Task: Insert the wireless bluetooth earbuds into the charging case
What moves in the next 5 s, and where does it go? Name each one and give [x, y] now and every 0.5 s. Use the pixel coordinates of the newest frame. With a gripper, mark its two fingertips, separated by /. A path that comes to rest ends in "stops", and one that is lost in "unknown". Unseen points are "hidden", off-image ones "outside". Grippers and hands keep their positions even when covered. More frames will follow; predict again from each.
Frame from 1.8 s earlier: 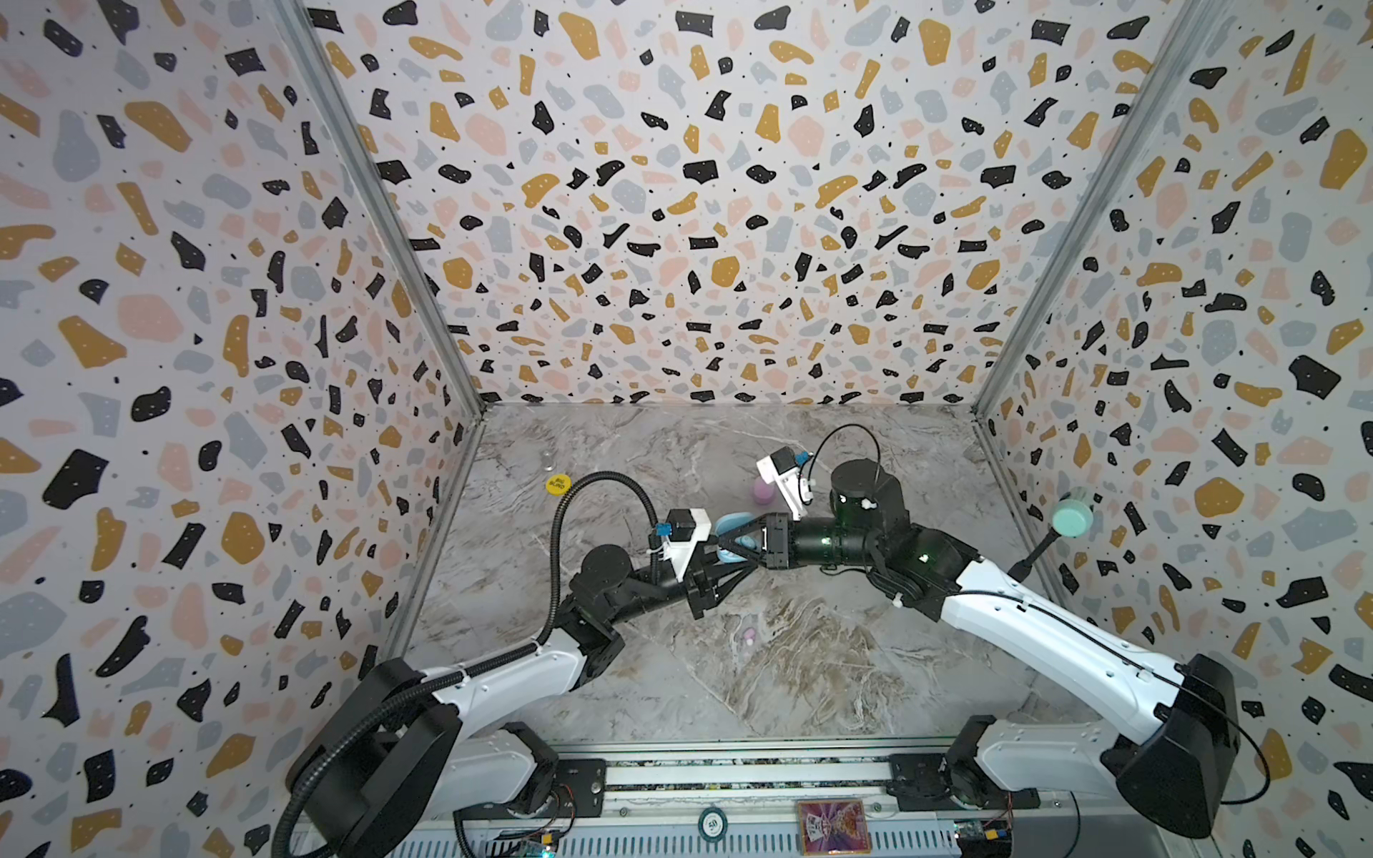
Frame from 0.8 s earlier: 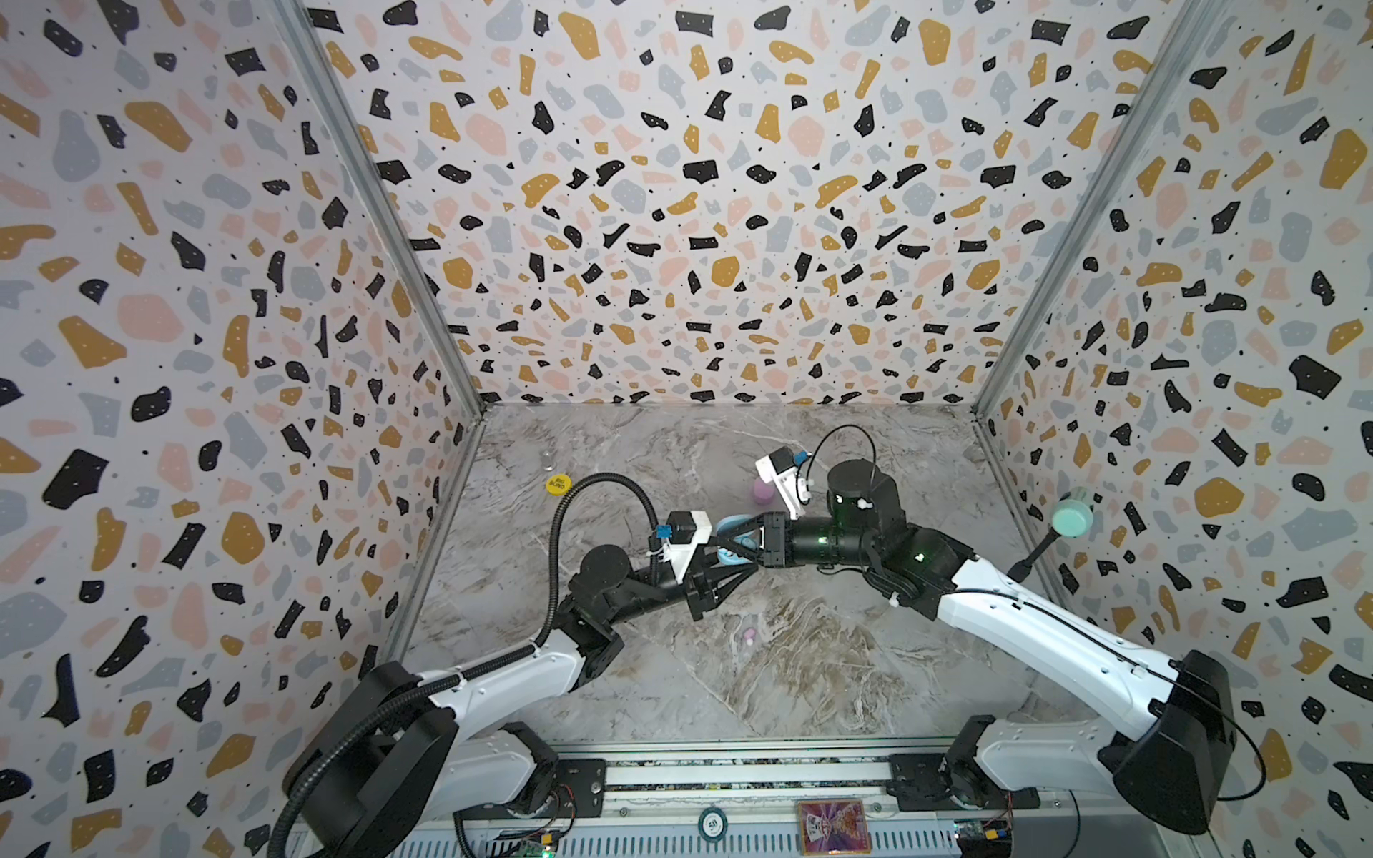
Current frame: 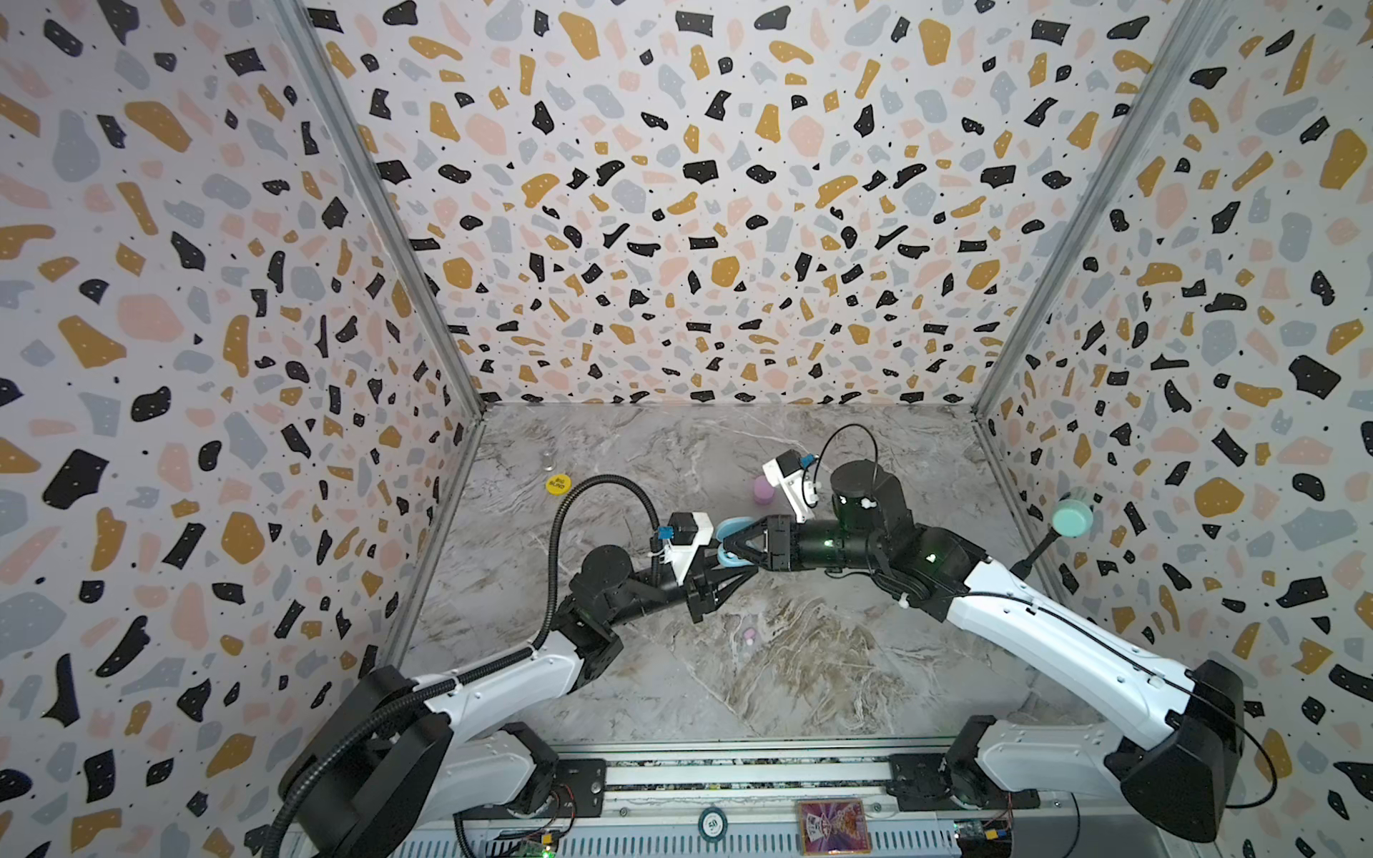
robot's right gripper: [725, 542]/[735, 543] [726, 545]/[736, 545] [723, 551]/[734, 551] [733, 548]/[746, 549] [744, 507]/[768, 508] [726, 509]/[747, 508] [732, 544]/[753, 542] [727, 551]/[751, 547] [736, 554]/[758, 551] [729, 555]/[763, 551] [707, 560]/[745, 551]

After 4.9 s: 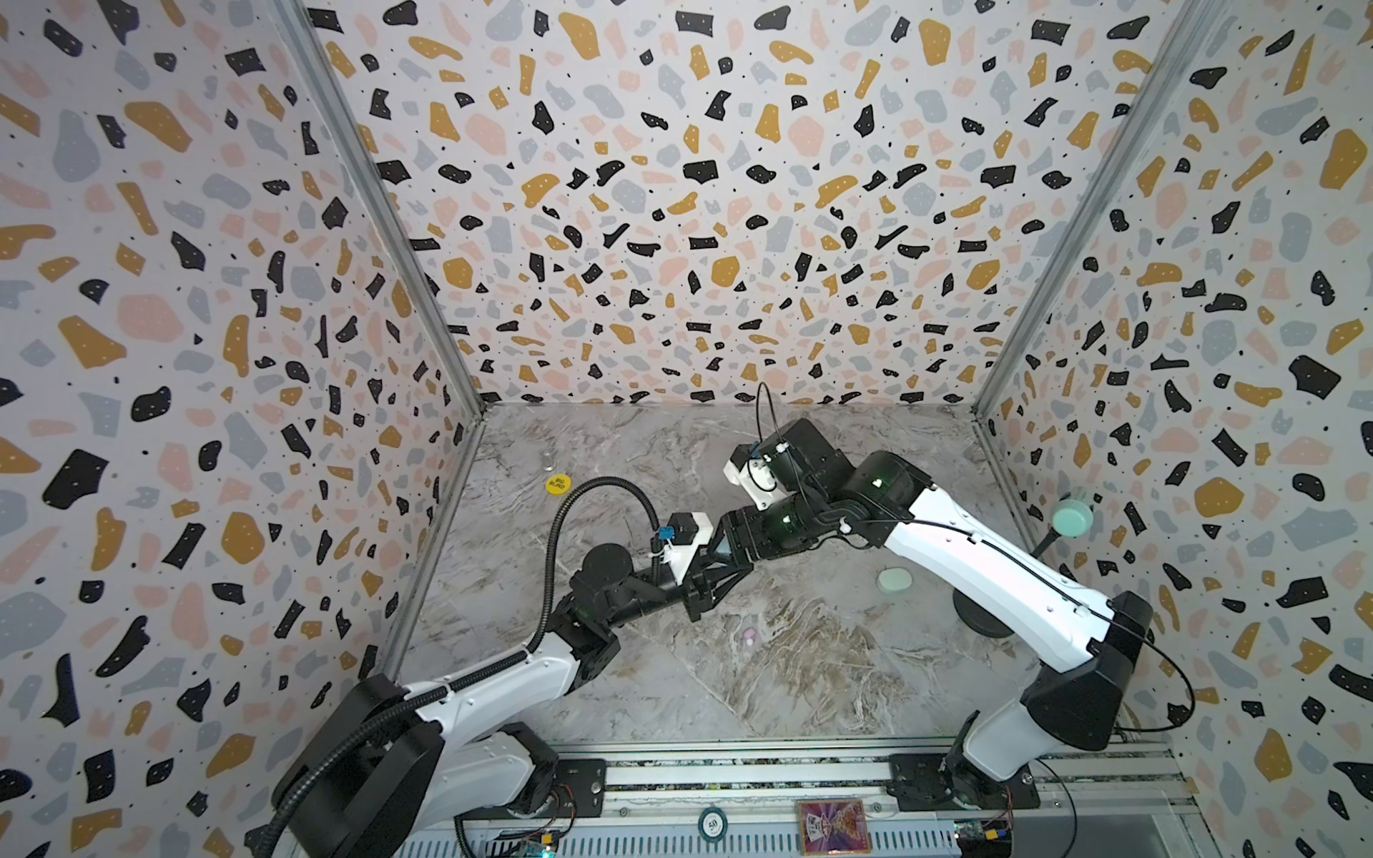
blue charging case: [729, 551] hidden hidden hidden hidden hidden hidden hidden [854, 643] stops
robot's left gripper: [740, 546]/[752, 567] [740, 546]/[752, 567] [727, 530]/[757, 576] [696, 534]/[738, 568] [690, 531]/[735, 564] [686, 528]/[732, 560] [676, 525]/[724, 552] [664, 537]/[713, 559] [654, 535]/[703, 554] stops
robot's right gripper: [708, 556]/[746, 547] [711, 560]/[742, 552] [750, 556]/[782, 550] [828, 635]/[860, 633] [831, 640]/[862, 639] [829, 645]/[872, 646] [800, 590]/[849, 589] [761, 516]/[805, 513] [742, 485]/[784, 480] [769, 498]/[811, 491] [777, 487]/[821, 485]

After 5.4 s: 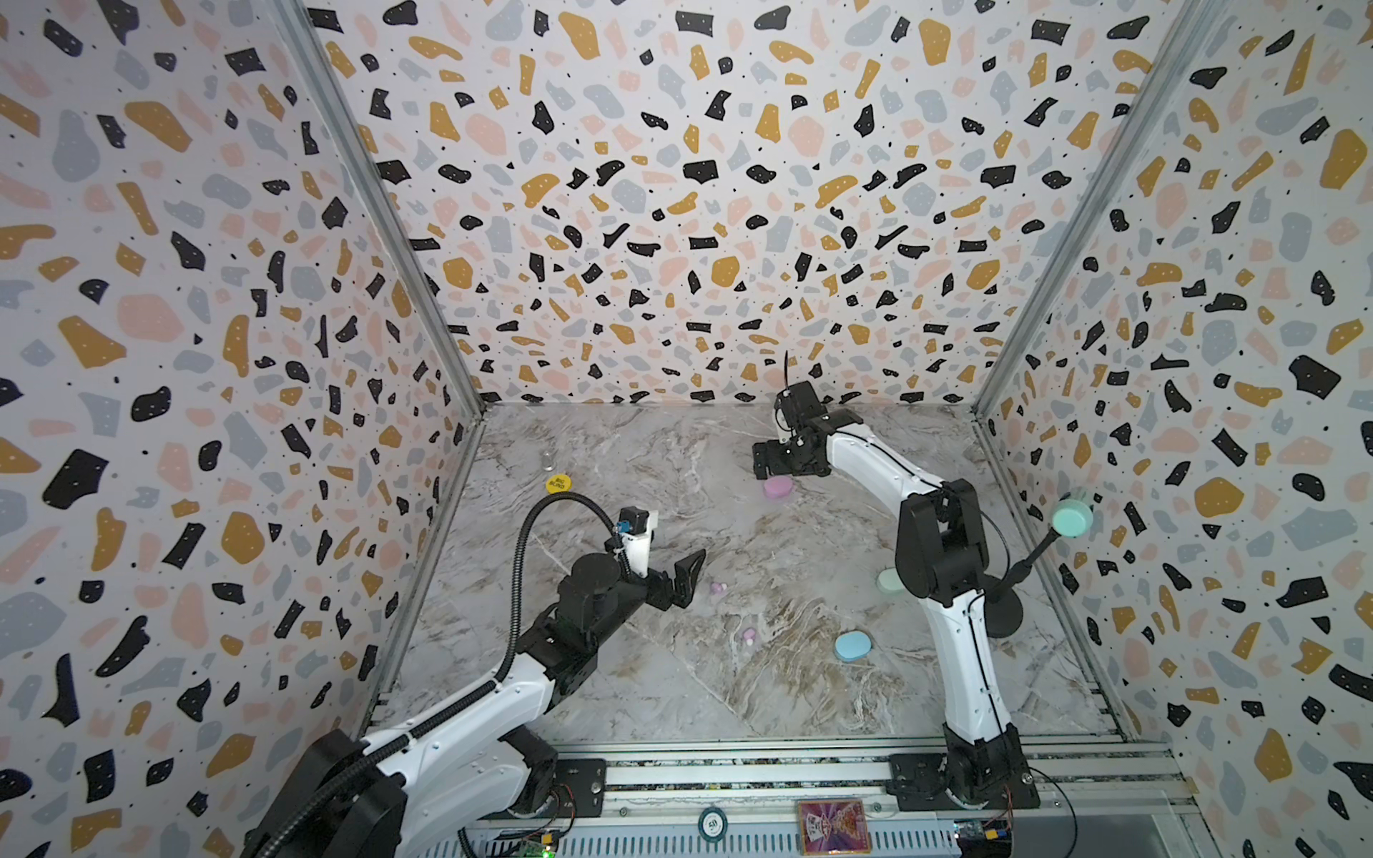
pink charging case: [777, 485] hidden hidden hidden hidden hidden hidden hidden [759, 562] stops
robot's left gripper: [652, 534]/[702, 553] [651, 533]/[701, 552] [652, 534]/[701, 553] [662, 541]/[709, 564] [702, 543]/[745, 579] [738, 530]/[776, 578] [763, 534]/[788, 577] [768, 541]/[788, 576] stops
robot's right gripper: [755, 469]/[797, 466] [762, 490]/[792, 484] [763, 490]/[790, 484] [769, 486]/[797, 479] [770, 508]/[800, 502] [764, 546]/[796, 541] [754, 557]/[786, 552] [751, 559]/[783, 554] [751, 557]/[783, 552] [751, 557]/[783, 553] [755, 545]/[801, 541]

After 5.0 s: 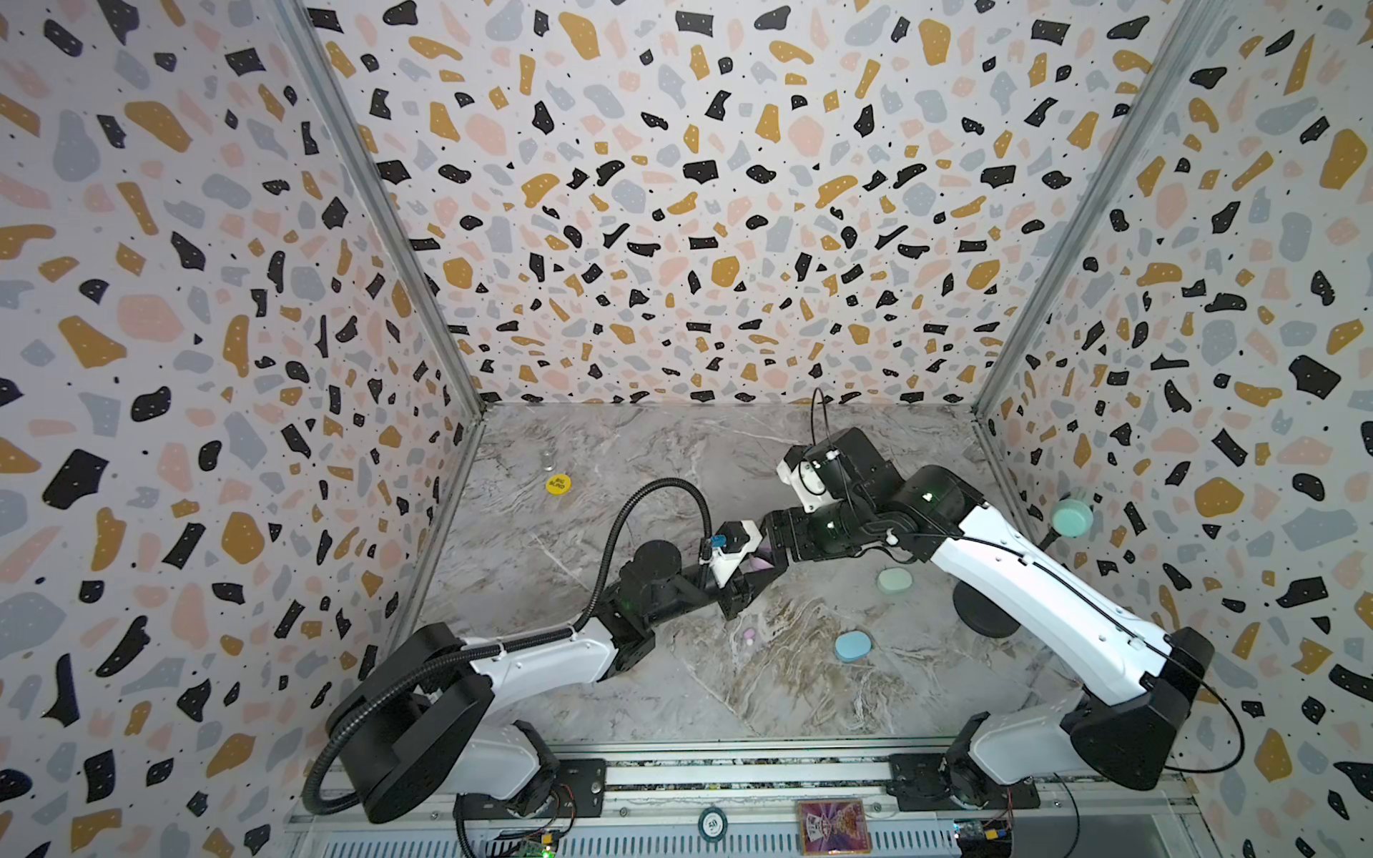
pink charging case: [759, 562] [768, 576] [777, 586] [778, 588] [777, 586] [774, 582] [749, 571] [709, 555] [674, 543] [660, 545] [655, 546]
robot's left gripper: [772, 547]/[785, 570] [777, 574]/[787, 599] [786, 588]/[792, 613] [786, 591]/[792, 616] [781, 587]/[789, 611] [785, 590]/[791, 616] [755, 580]/[764, 601] [711, 560]/[725, 575] [680, 549]/[696, 562] [666, 549]/[684, 560] [662, 552]/[680, 563]
robot's right gripper: [753, 548]/[798, 543] [789, 574]/[825, 546] [781, 610]/[808, 563] [780, 606]/[808, 561] [783, 589]/[814, 547] [787, 570]/[822, 530] [778, 572]/[815, 530] [769, 595]/[812, 577] [739, 636]/[777, 629] [730, 638]/[762, 633] [720, 640]/[751, 636]

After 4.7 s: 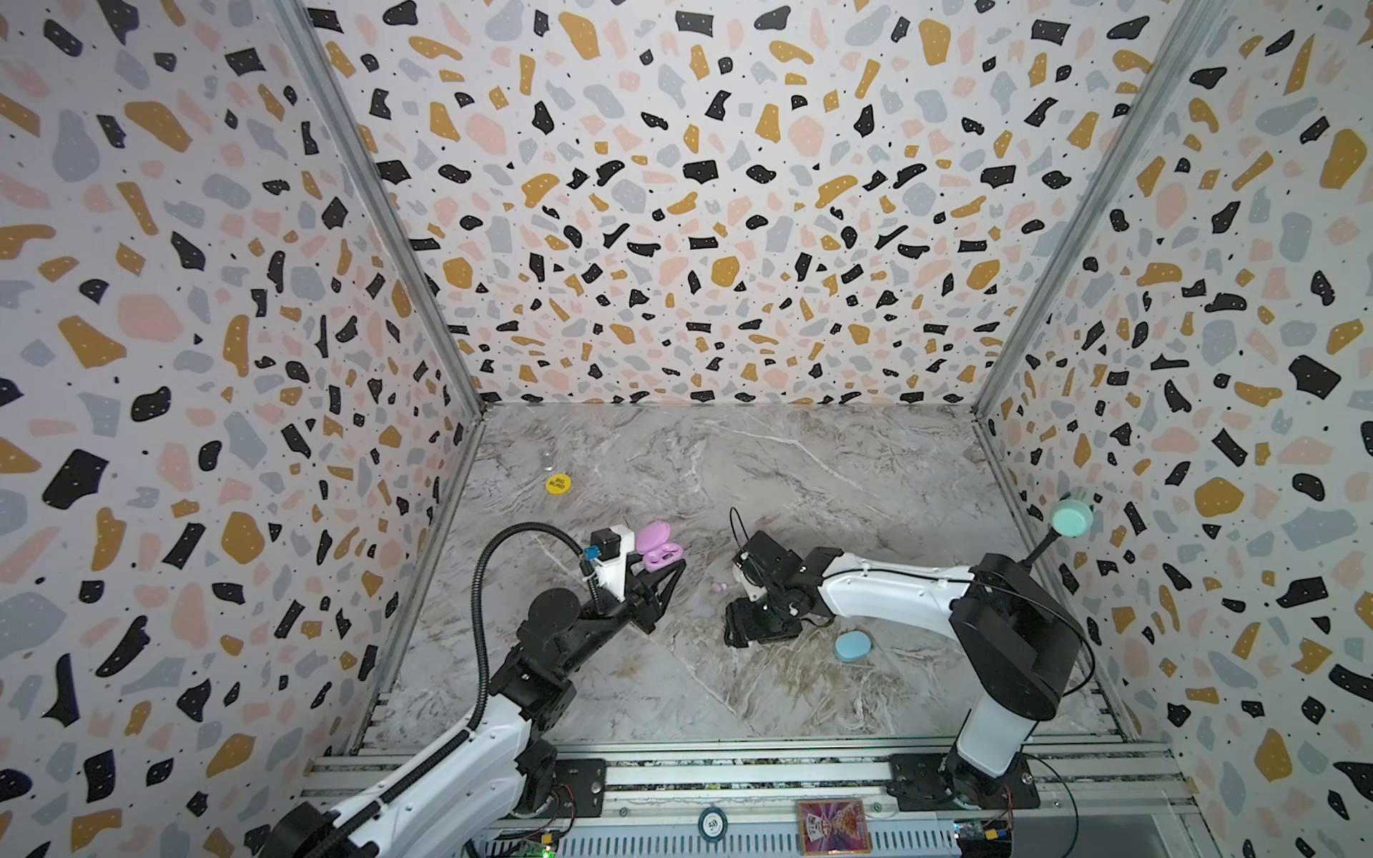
pink charging case: [656, 545] [654, 547] [652, 549] [652, 549] [652, 549] [652, 549] [655, 551] [672, 550] [717, 546] [762, 551] [776, 559]
robot's left gripper: [664, 551]/[682, 562] [661, 552]/[679, 563] [661, 554]/[679, 565] [660, 555]/[678, 566] [660, 555]/[678, 566] [660, 555]/[678, 566] [660, 555]/[678, 566] [676, 560]/[692, 573] [733, 554]/[744, 572] [778, 558]/[785, 581] [786, 566]/[792, 592]
robot's right gripper: [726, 641]/[757, 636] [719, 639]/[749, 635] [728, 637]/[749, 632] [734, 639]/[750, 635] [736, 638]/[747, 635] [737, 643]/[750, 638] [741, 642]/[749, 639] [750, 603]/[758, 601] [787, 570]/[792, 568] [800, 571]/[803, 568] [797, 567]/[800, 564]

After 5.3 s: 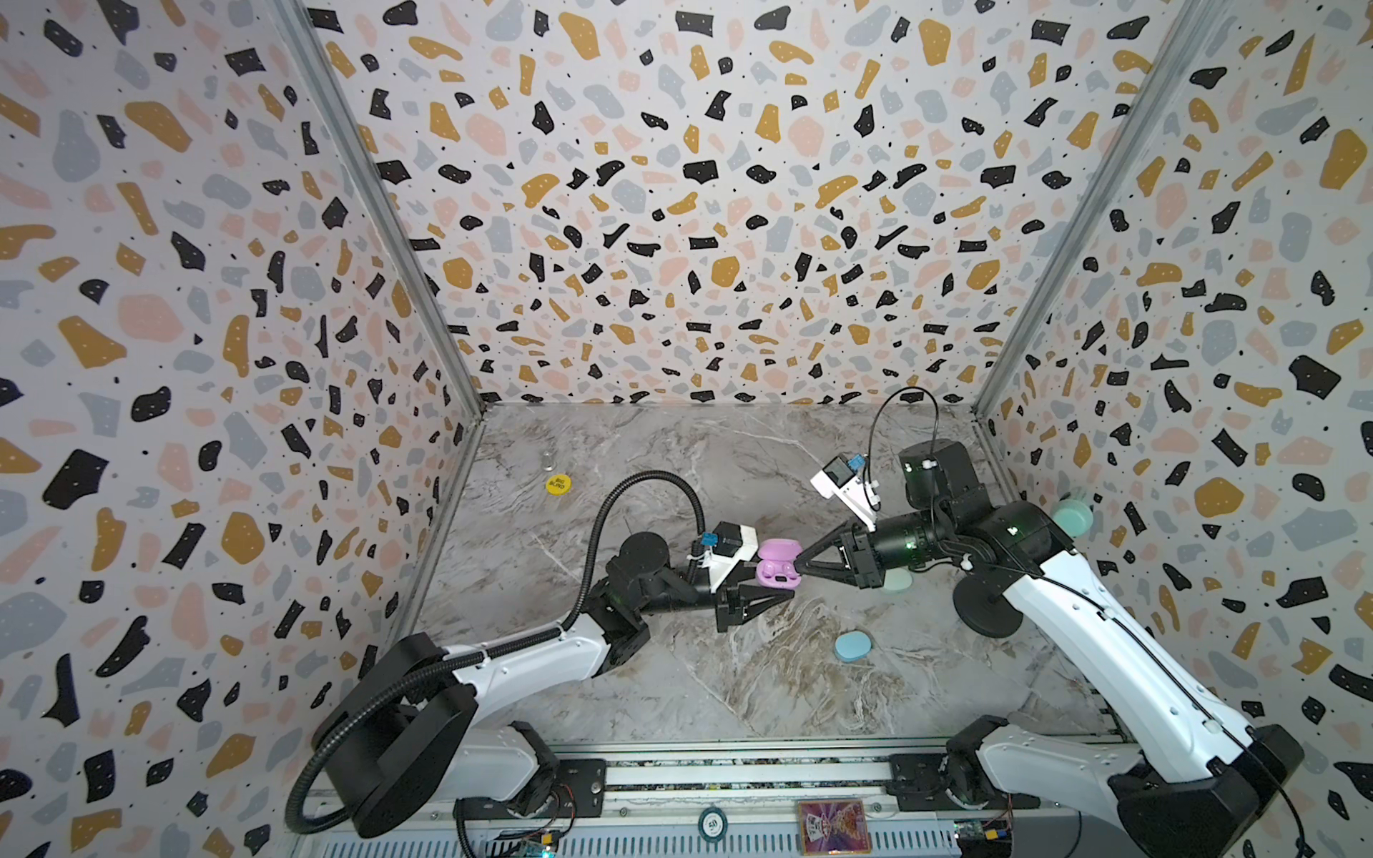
pink charging case: [779, 562] [780, 564] [781, 564] [780, 563] [779, 562] [738, 552] [695, 535] [677, 535] [667, 538] stops
pink earbud: hidden [783, 575] [782, 576] [781, 576] [781, 575] [744, 563] [705, 544] [688, 544] [678, 547] stops
robot's left gripper: [788, 569]/[793, 595] [790, 571]/[795, 598] [790, 573]/[795, 599] [793, 576]/[798, 602] [788, 571]/[795, 596] [747, 557]/[758, 578] [704, 535]/[719, 553] [678, 539]/[694, 554] stops
robot's right gripper: [795, 566]/[798, 562] [786, 572]/[789, 568] [786, 575]/[791, 569] [782, 581]/[791, 571] [782, 575]/[797, 559] [781, 591]/[798, 570] [767, 609]/[795, 595] [726, 595]/[752, 582] [708, 587]/[732, 576] [699, 597]/[722, 585] [703, 595]/[724, 585]

